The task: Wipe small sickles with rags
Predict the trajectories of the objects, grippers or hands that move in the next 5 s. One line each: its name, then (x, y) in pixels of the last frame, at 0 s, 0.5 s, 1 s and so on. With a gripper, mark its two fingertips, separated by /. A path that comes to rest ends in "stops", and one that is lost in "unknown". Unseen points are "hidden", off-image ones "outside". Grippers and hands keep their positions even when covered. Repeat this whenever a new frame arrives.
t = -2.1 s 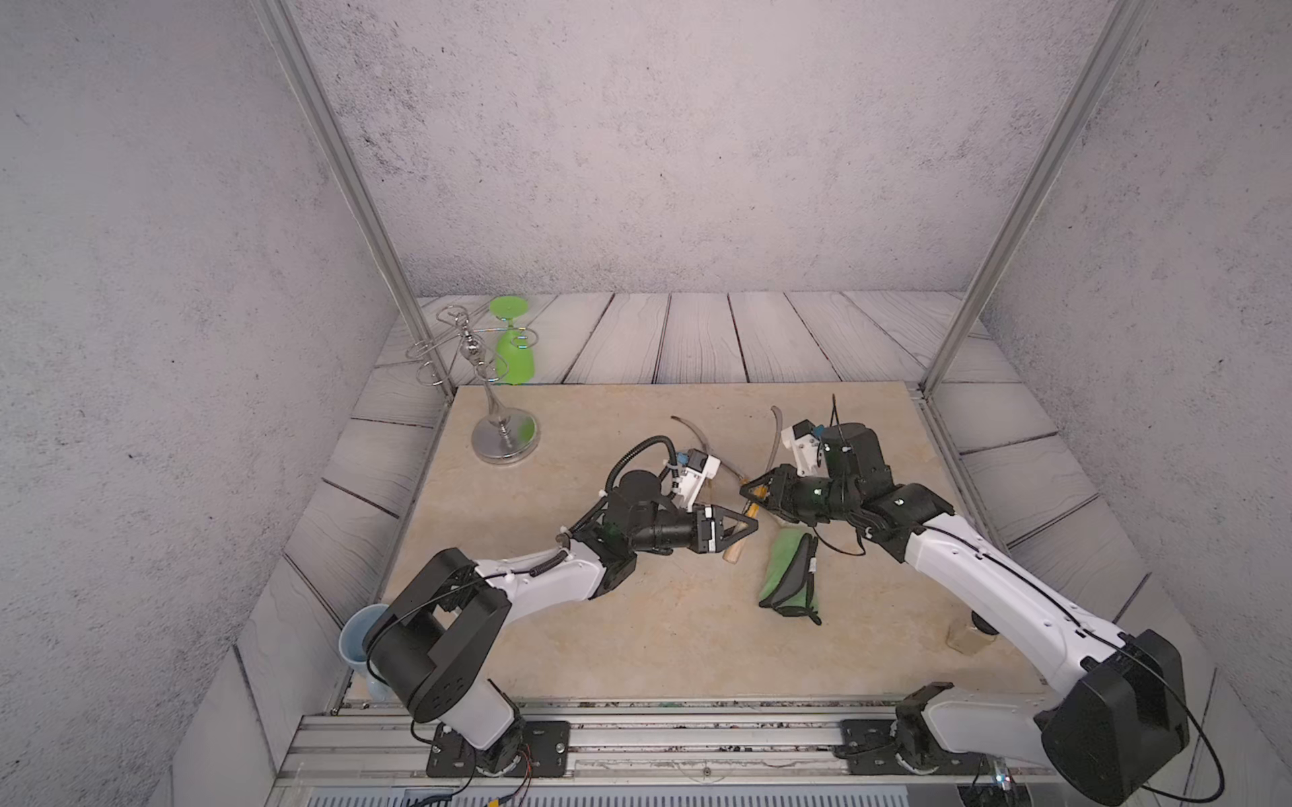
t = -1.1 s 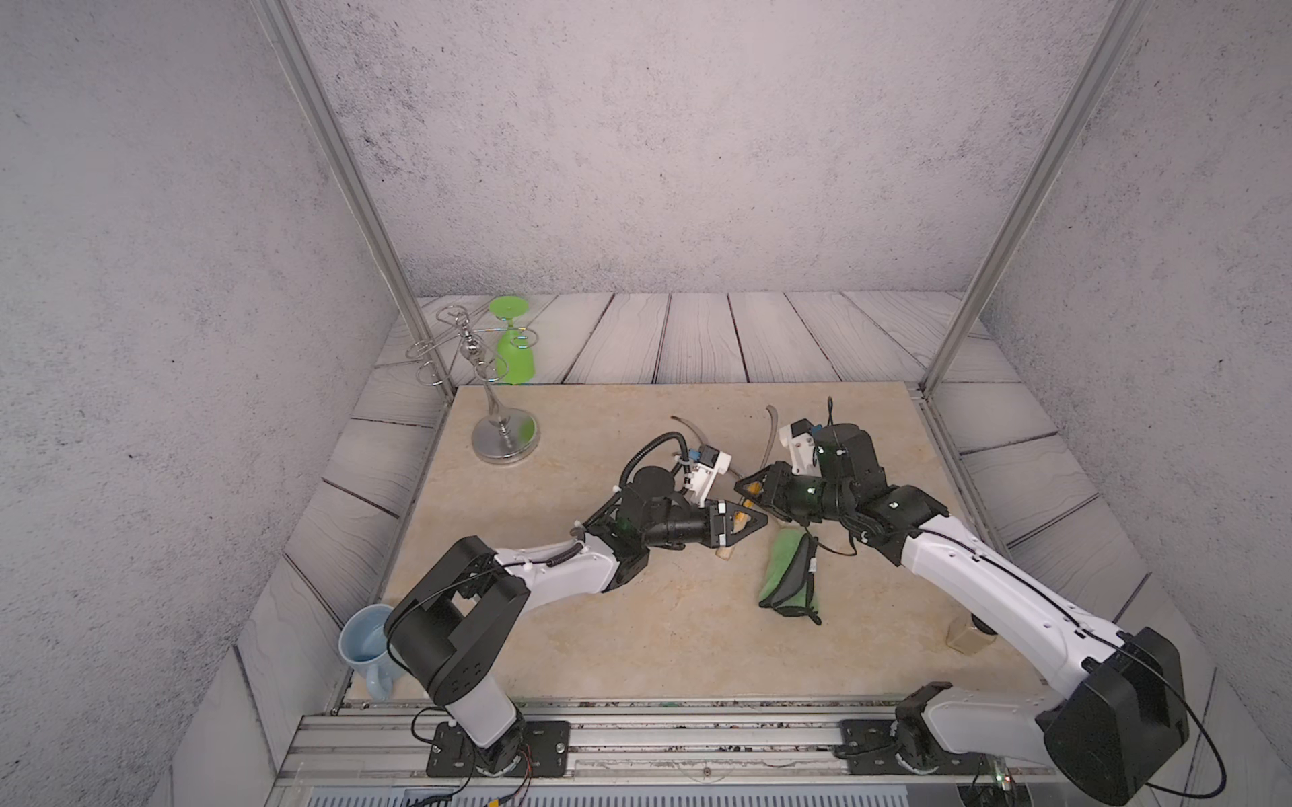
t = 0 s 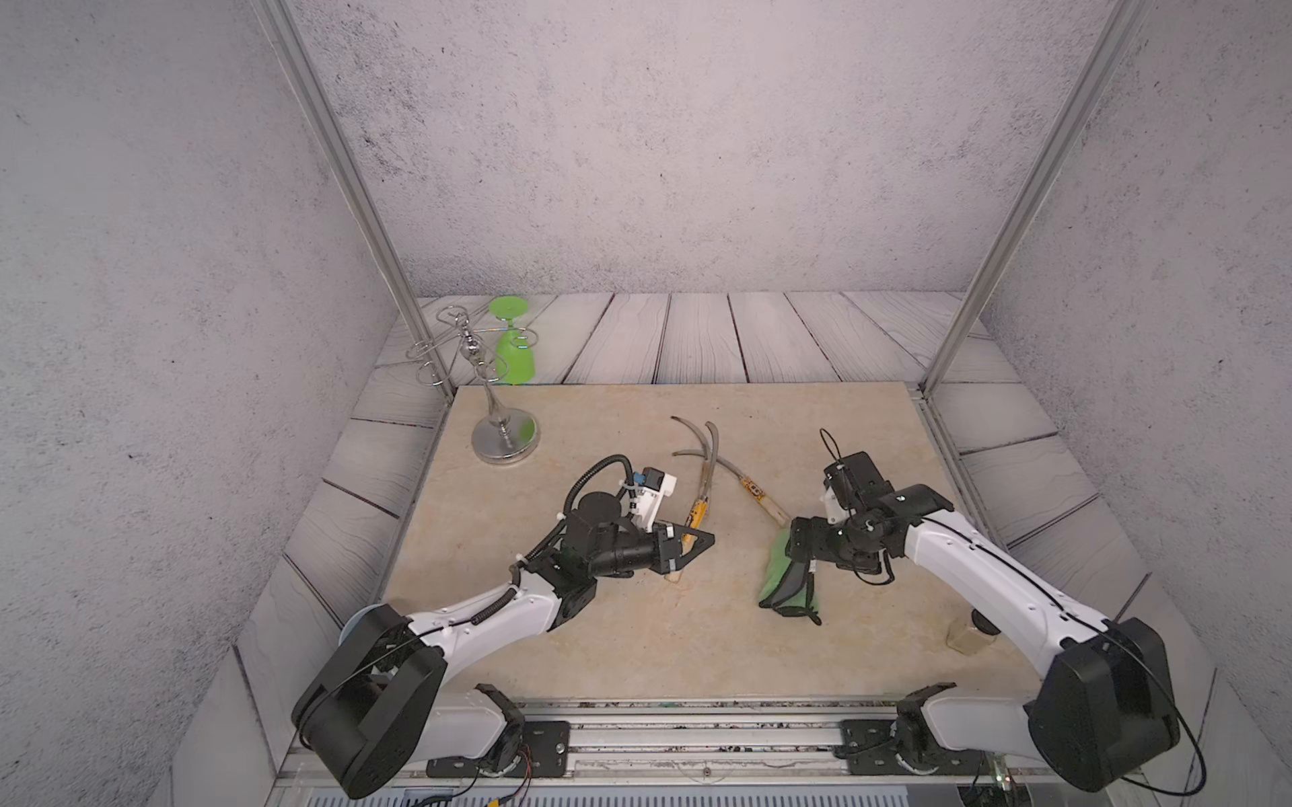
small sickle with wooden handle: (698, 504) (697, 518) (702, 521) (706, 524) (715, 529) (722, 517) (729, 499) (714, 480) (696, 487) (707, 514) (717, 518)
green and grey rag: (791, 575) (789, 575) (781, 567) (761, 478) (744, 454) (744, 446) (748, 441) (755, 455) (755, 460) (744, 440) (721, 434)
robot's left gripper: (707, 537)/(713, 538) (703, 551)/(709, 553) (709, 556)/(714, 557) (709, 562)/(715, 564) (722, 567)/(728, 569) (727, 557)/(734, 559) (739, 542)/(746, 545) (725, 506)/(732, 507) (705, 528)/(711, 528) (724, 561)/(730, 563) (737, 561)/(742, 562)
robot's right gripper: (789, 551)/(840, 560) (773, 557)/(815, 565) (776, 552)/(784, 555) (765, 452)/(769, 456) (745, 440)/(748, 443) (742, 432)/(743, 436) (749, 433)/(750, 437) (754, 446)/(755, 449) (765, 450)/(768, 453) (741, 430)/(744, 433) (719, 426)/(722, 428)

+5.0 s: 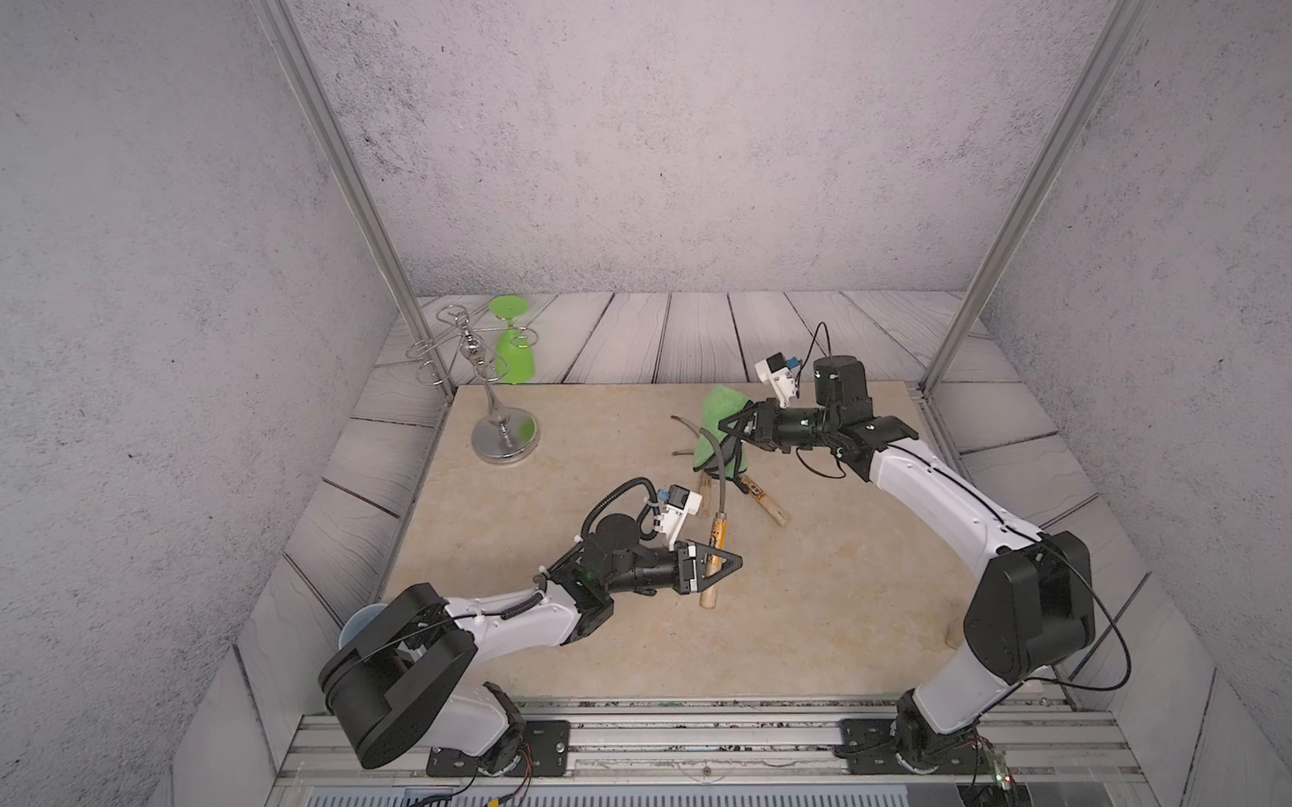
small sickle with wooden handle: (717, 518) (715, 512) (703, 489) (687, 473) (671, 471) (647, 467) (645, 468) (650, 474) stops
green and grey rag: (721, 434) (715, 440) (707, 439) (707, 450) (720, 468) (763, 487) (798, 485) stops
robot's left gripper: (737, 561)/(742, 562) (734, 553)/(739, 554) (736, 537)/(740, 539) (720, 513)/(725, 515) (699, 510)/(705, 511) (670, 509)/(678, 508) (656, 518)/(666, 517) (662, 506)/(671, 505) (654, 500)/(666, 498) (642, 497)/(668, 493) (568, 486)/(610, 481)
robot's right gripper: (719, 426)/(722, 428) (716, 433)/(718, 434) (703, 435)/(705, 436) (702, 445)/(705, 447) (719, 462)/(721, 463) (771, 479)/(775, 481) (803, 476)/(808, 480) (805, 459)/(813, 466) (802, 463)/(823, 482) (820, 471)/(850, 491) (844, 519)/(890, 534)

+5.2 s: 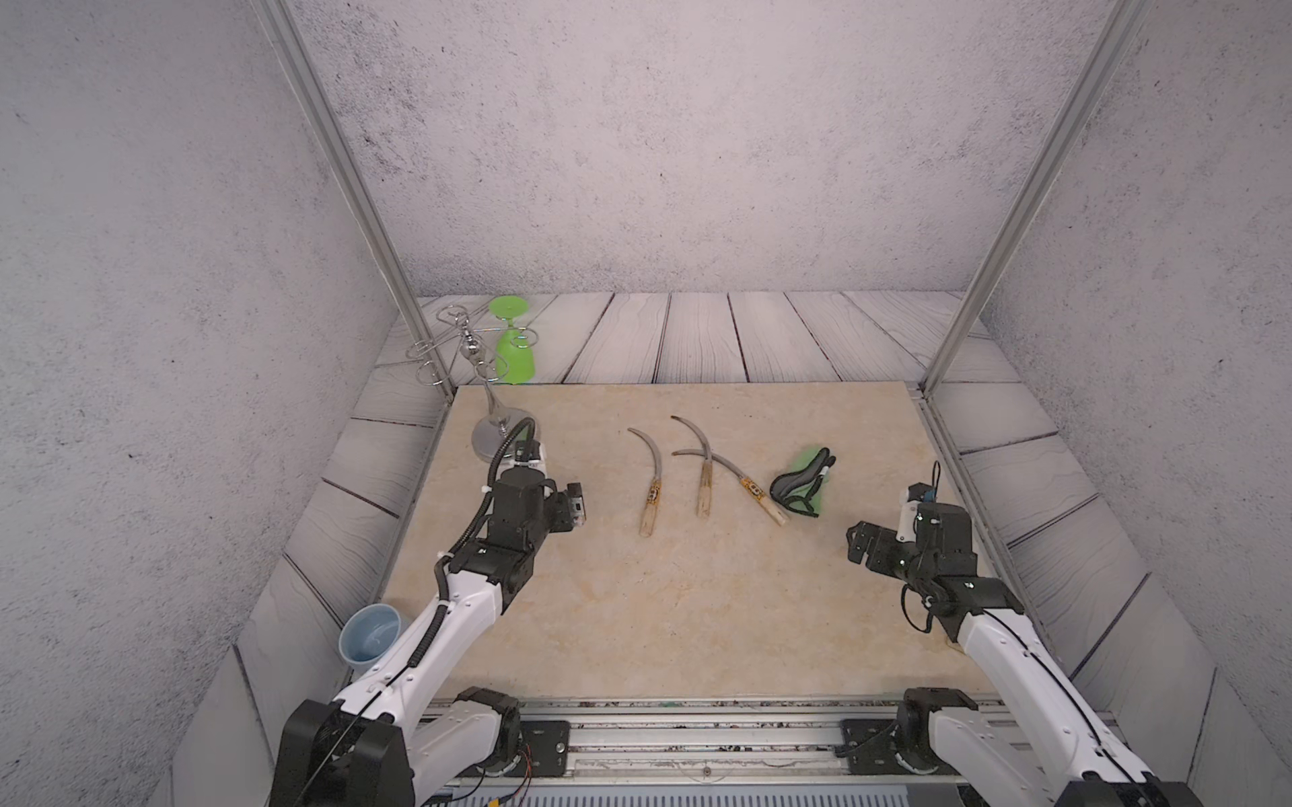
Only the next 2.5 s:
robot's left gripper: (531, 492)/(578, 488) (480, 508)/(528, 499) (472, 504)/(523, 492) (485, 498)/(536, 491) stops
robot's right gripper: (852, 532)/(901, 548) (875, 511)/(928, 528) (871, 498)/(923, 511) (864, 484)/(915, 495) (854, 487)/(904, 494) (852, 485)/(903, 491)

